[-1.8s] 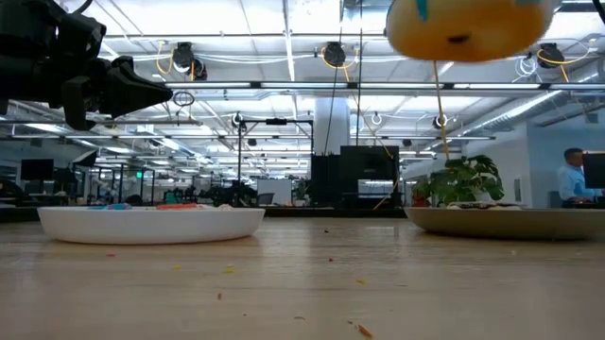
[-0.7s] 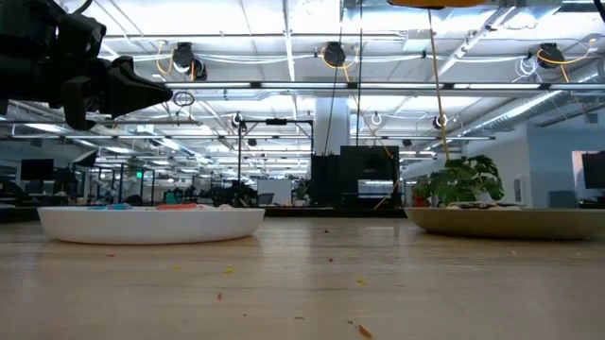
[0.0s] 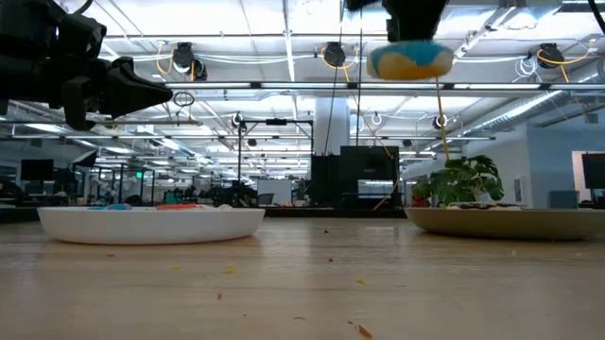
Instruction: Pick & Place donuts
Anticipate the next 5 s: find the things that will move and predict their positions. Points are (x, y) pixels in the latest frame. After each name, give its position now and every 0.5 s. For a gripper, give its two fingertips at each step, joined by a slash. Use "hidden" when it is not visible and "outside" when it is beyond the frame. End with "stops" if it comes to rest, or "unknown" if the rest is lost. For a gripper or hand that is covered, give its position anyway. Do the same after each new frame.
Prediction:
blue frosted donut: (409, 60) (434, 140) (448, 184) (443, 193) (443, 187) (447, 189) (453, 199) (460, 209) stops
robot's right gripper: (411, 66)/(411, 66) (423, 137)/(423, 138) (436, 179)/(435, 179) (429, 185)/(429, 185) (429, 181)/(428, 182) (451, 192)/(450, 193) (445, 195)/(444, 196) (445, 176)/(445, 181) (451, 106)/(448, 121) (457, 21)/(455, 26) outside

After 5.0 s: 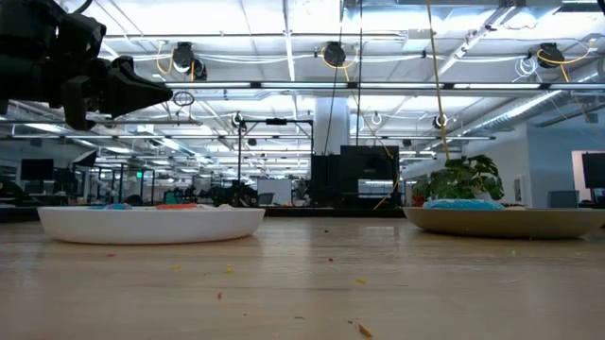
pink frosted donut: hidden hidden hidden hidden hidden hidden hidden (603, 173) (584, 97) (559, 2) (567, 22)
robot's right gripper: outside outside outside outside outside outside outside outside (566, 27)/(564, 29) (549, 17)/(548, 18) (558, 26)/(558, 27)

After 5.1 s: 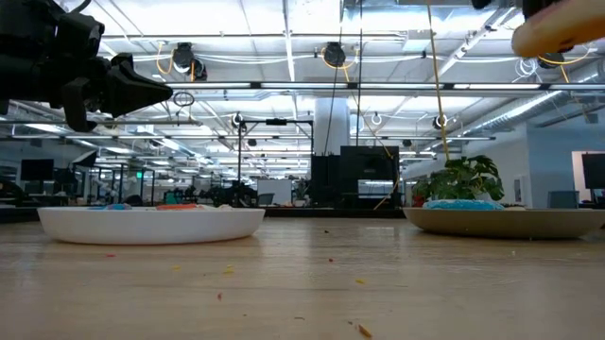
blue frosted donut: (462, 213) (462, 213) (462, 213) (461, 213) (456, 213) (450, 213) (444, 213) stops
pink frosted donut: (569, 25) (573, 115) (579, 179) (564, 194) (551, 204) (545, 203) (534, 205) (527, 206) stops
tan plate: (506, 223) (506, 223) (506, 223) (504, 223) (500, 223) (495, 223) (490, 222) stops
robot's left gripper: (175, 90)/(173, 92) (175, 90)/(173, 92) (175, 90)/(173, 92) (175, 88)/(174, 90) (175, 88)/(174, 90) (175, 88)/(174, 90) (175, 89)/(174, 90) (175, 83)/(174, 85) (174, 64)/(174, 66) (175, 68)/(176, 68) (181, 65)/(180, 64)
robot's right gripper: (555, 39)/(555, 39) (574, 140)/(574, 140) (558, 175)/(558, 175) (541, 191)/(542, 191) (517, 200)/(518, 200) (516, 198)/(519, 201) (501, 188)/(509, 194) (504, 136)/(510, 143) (447, 18)/(447, 27) (453, 6)/(452, 6) (504, 0)/(504, 0)

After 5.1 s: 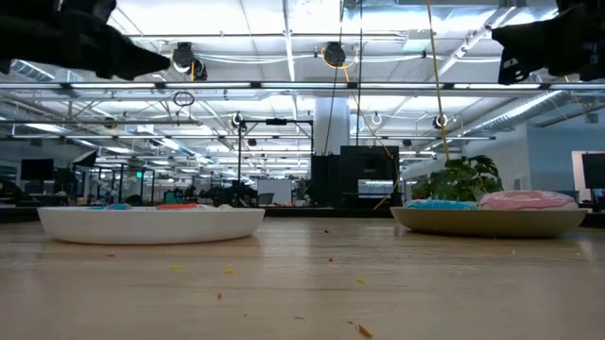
robot's left gripper: (174, 62)/(173, 61) (149, 77)/(149, 77) (147, 83)/(147, 83) (142, 86)/(142, 86) (144, 94)/(144, 94) (144, 98)/(142, 97) (146, 86)/(145, 85) stops
robot's right gripper: (504, 10)/(503, 10) (498, 43)/(498, 43) (493, 58)/(493, 58) (485, 65)/(485, 65) (479, 77)/(479, 77) (477, 83)/(477, 83) (480, 79)/(480, 79) stops

